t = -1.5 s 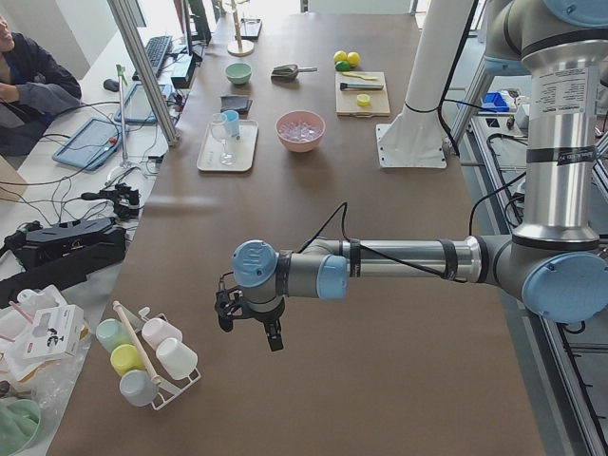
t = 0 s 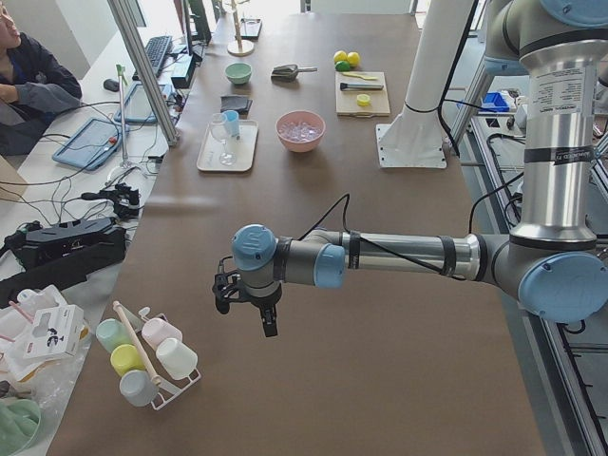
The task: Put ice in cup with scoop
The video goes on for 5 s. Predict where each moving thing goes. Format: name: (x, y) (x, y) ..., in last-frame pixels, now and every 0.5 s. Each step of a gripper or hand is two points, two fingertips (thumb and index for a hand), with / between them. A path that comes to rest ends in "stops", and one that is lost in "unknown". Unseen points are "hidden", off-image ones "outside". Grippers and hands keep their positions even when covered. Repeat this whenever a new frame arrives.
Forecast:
metal scoop: (289, 71) (289, 71) (289, 71) (289, 71) (289, 71) (289, 71) (289, 70) (288, 64) (288, 58) (286, 54) (285, 54)
person's hand: (15, 89)/(17, 97) (17, 99)/(19, 107) (19, 109)/(21, 116) (22, 118)/(22, 125) (25, 126)/(24, 134) (28, 133)/(26, 142) (27, 132)/(25, 141) (24, 126)/(22, 135) (22, 119)/(20, 130) (15, 104)/(11, 114) (7, 86)/(1, 95)
robot's left gripper: (272, 329)/(268, 296) (269, 300)/(271, 270) (268, 260)/(277, 235) (273, 229)/(288, 208) (294, 210)/(312, 194) (313, 197)/(332, 185) (325, 177)/(344, 167) (323, 166)/(343, 157) (312, 167)/(332, 158) (297, 165)/(318, 160) (290, 162)/(311, 161)
robot's right gripper: (306, 12)/(306, 6) (304, 12)/(304, 6) (300, 27)/(302, 21) (298, 45)/(301, 38) (302, 61)/(303, 53) (310, 74)/(310, 65) (308, 78)/(308, 69) (308, 77)/(308, 75) (310, 66)/(310, 64) (306, 58)/(305, 55) (303, 52)/(301, 51)

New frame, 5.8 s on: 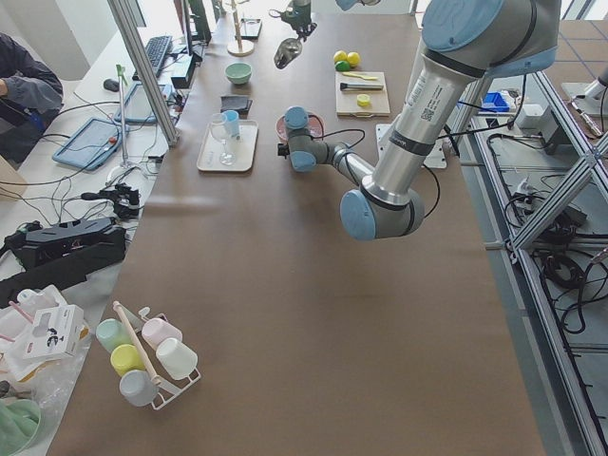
metal scoop: (289, 51) (292, 60) (296, 70) (296, 83) (297, 96) (298, 106) (299, 114) stops
robot's right gripper: (303, 42)/(299, 40) (307, 44)/(302, 43) (299, 54)/(294, 54) (300, 67)/(295, 67) (299, 73)/(294, 73) (302, 79)/(298, 79) (306, 87)/(301, 87) (306, 98)/(301, 97) stops

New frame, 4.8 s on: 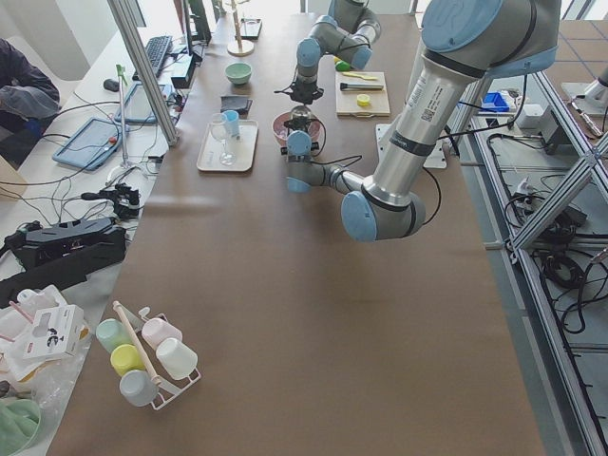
metal scoop: (301, 117) (300, 116) (298, 116) (298, 112) (297, 107) (280, 92) (264, 78) (259, 82) (254, 85) (249, 89) (247, 93)
robot's left gripper: (289, 151)/(309, 148) (289, 151)/(310, 148) (289, 151)/(310, 148) (289, 151)/(310, 148) (289, 150)/(310, 147) (289, 149)/(310, 146) (290, 151)/(312, 147) (290, 152)/(312, 147) (281, 165)/(303, 157) (268, 188)/(289, 177) (246, 222)/(266, 207)
robot's right gripper: (308, 101)/(303, 100) (309, 102)/(304, 101) (308, 107)/(304, 106) (310, 106)/(306, 105) (312, 103)/(308, 102) (299, 87)/(296, 85) (284, 80)/(281, 78) (274, 80)/(272, 78) stops

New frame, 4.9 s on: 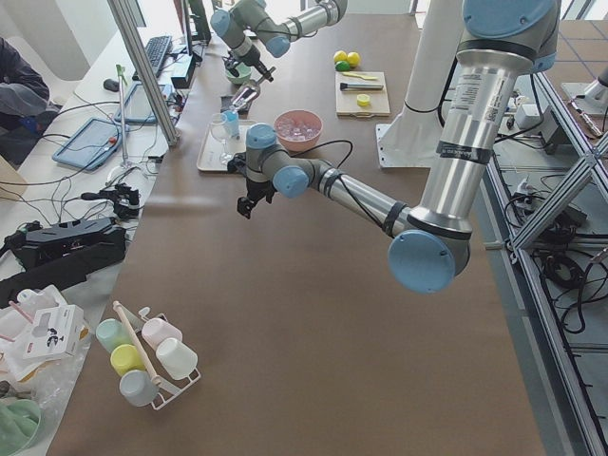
metal scoop: (247, 93) (245, 92) (243, 91) (256, 67) (272, 39) (277, 48) (283, 57) (287, 64) (289, 66) stops
robot's left gripper: (248, 216)/(268, 202) (250, 284)/(264, 260) (265, 328)/(270, 295) (270, 339)/(271, 304) (272, 342)/(272, 308) (274, 345)/(274, 310) stops
robot's right gripper: (271, 81)/(269, 78) (267, 81)/(265, 78) (266, 74)/(263, 72) (274, 52)/(272, 49) (294, 39)/(293, 36) (302, 49)/(302, 46) (304, 62)/(304, 60) (309, 70)/(309, 68) (310, 73)/(310, 69) (304, 69)/(305, 60) (286, 36)/(287, 28)

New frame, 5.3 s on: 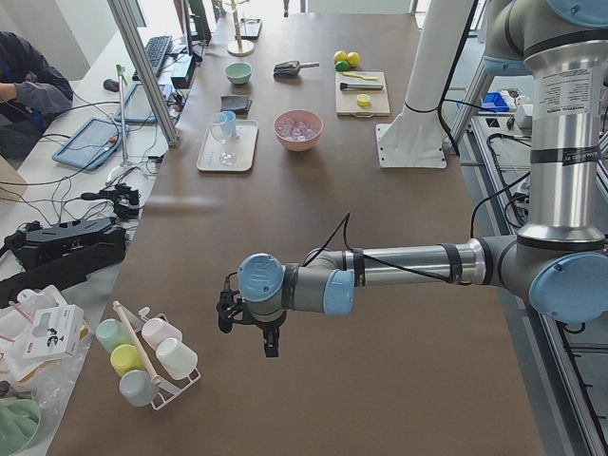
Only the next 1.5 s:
robot's right gripper: (287, 11)/(286, 3) (299, 4)/outside stops

